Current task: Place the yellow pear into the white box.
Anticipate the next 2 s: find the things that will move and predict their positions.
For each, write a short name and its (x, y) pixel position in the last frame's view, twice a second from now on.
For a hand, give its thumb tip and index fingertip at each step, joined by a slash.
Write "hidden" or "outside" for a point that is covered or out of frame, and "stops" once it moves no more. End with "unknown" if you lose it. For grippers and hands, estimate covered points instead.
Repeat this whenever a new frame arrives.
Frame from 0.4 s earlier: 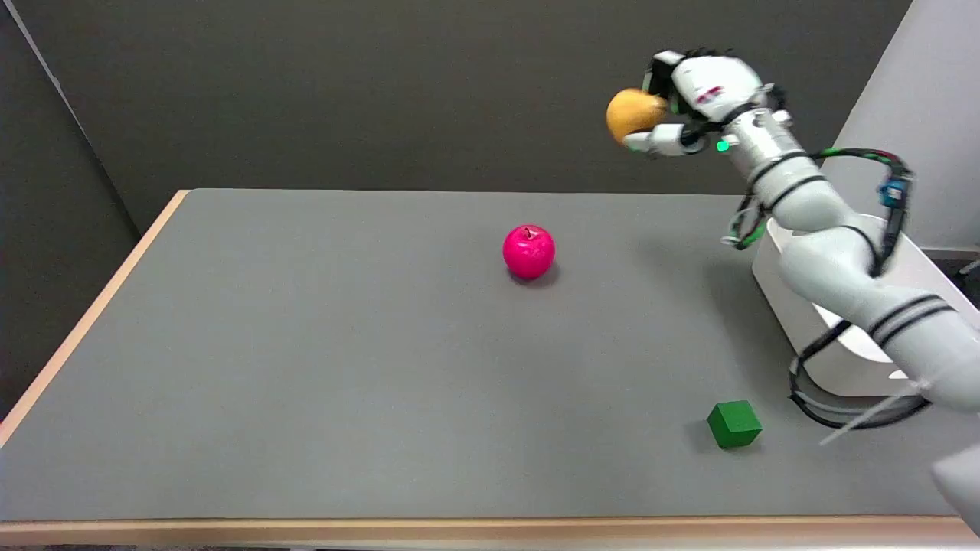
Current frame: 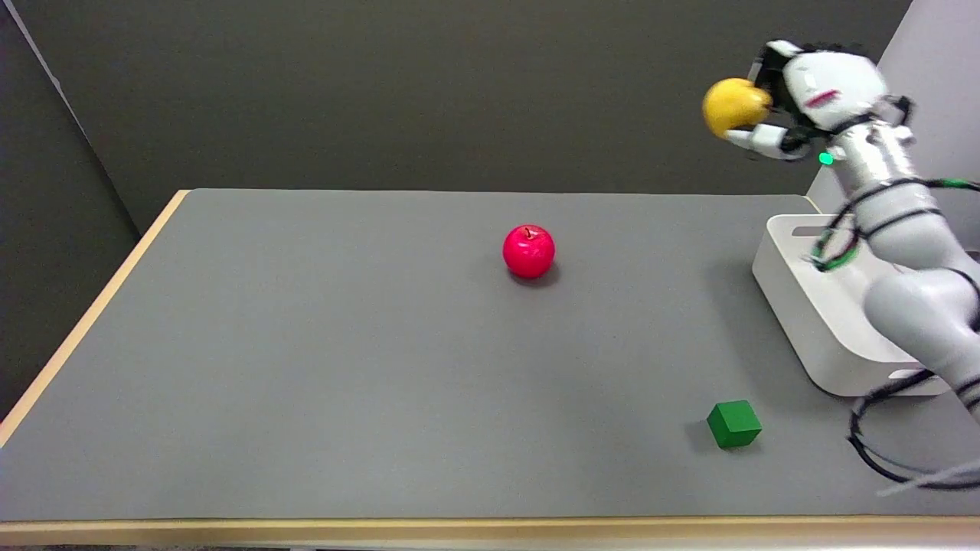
yellow pear: (735, 107) (847, 150) (893, 221) (882, 254) (830, 272)
white robot hand: (727, 135)/(752, 90) (835, 178)/(870, 136) (879, 245)/(919, 209) (870, 277)/(909, 242) (843, 262)/(885, 202)

